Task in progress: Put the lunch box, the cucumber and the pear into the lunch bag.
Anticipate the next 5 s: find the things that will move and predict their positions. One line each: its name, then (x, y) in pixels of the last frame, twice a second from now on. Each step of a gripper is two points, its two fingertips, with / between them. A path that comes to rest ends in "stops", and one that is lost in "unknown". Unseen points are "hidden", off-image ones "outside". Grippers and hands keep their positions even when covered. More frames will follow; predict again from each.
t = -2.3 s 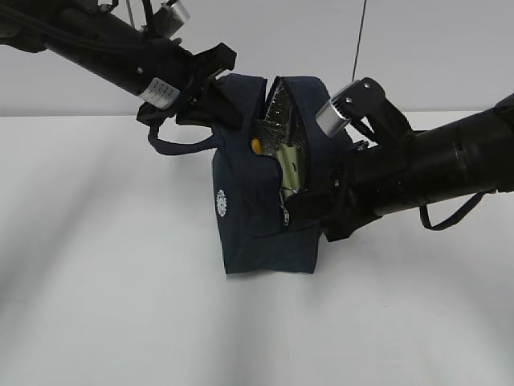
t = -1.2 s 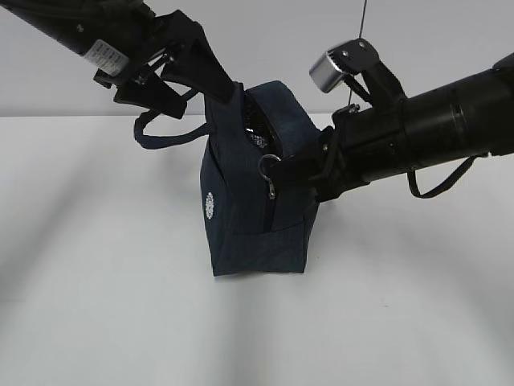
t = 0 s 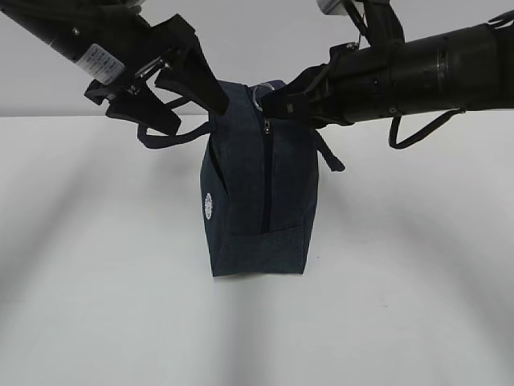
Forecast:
dark blue lunch bag: (260, 177) (260, 177) (260, 176) (259, 176) (257, 179) (257, 182) (256, 182) (249, 184) (240, 190) stops
robot's left gripper: (186, 129)/(222, 113) (209, 150)/(246, 127) (223, 143)/(228, 140) (227, 141)/(227, 140) (220, 149)/(220, 149) (216, 153)/(216, 153) (213, 160)/(213, 159) (206, 146)/(207, 146) (202, 148)/(205, 148) (155, 109)/(192, 91) (187, 74)/(218, 57)
robot's right gripper: (263, 108)/(263, 108) (263, 108)/(263, 108) (264, 108)/(264, 108) (263, 100)/(263, 100) (244, 93)/(244, 93) (262, 83)/(262, 83) (247, 79)/(247, 79) (257, 93)/(257, 93) (258, 95)/(258, 95) stops

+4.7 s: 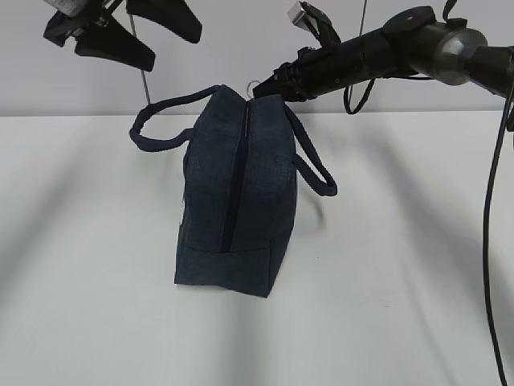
dark blue lunch bag: (237, 191) (237, 191) (238, 192) (239, 194) (233, 197) (230, 196) (227, 195) (223, 191) (219, 190) stops
robot's left gripper: (161, 62)/(196, 39) (200, 81)/(229, 65) (209, 99)/(234, 86) (235, 91)/(245, 85) (230, 108)/(245, 100) (220, 115)/(249, 102) (234, 104)/(235, 103) (234, 97)/(236, 96) (232, 90)/(233, 89) (198, 101)/(227, 92) (123, 78)/(155, 77)
robot's right gripper: (257, 97)/(257, 97) (257, 98)/(257, 98) (257, 98)/(257, 98) (257, 99)/(257, 99) (256, 100)/(256, 100) (256, 100)/(256, 100) (256, 100)/(256, 100) (264, 117)/(264, 117) (267, 127)/(267, 127) (259, 81)/(271, 81) (296, 82)/(318, 88)

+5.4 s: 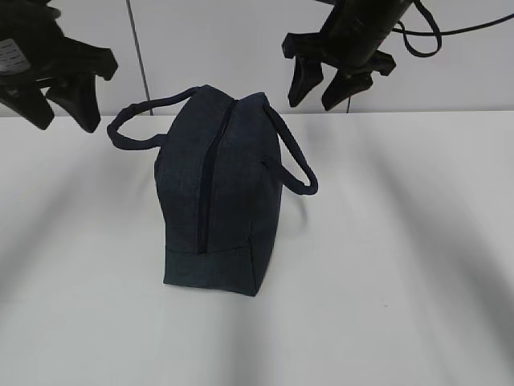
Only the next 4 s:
robot's left gripper: (55, 122)/(93, 124) outside outside outside stops
robot's right gripper: (296, 101)/(324, 103) (370, 157)/(404, 155) (452, 230)/(491, 223) outside outside stops

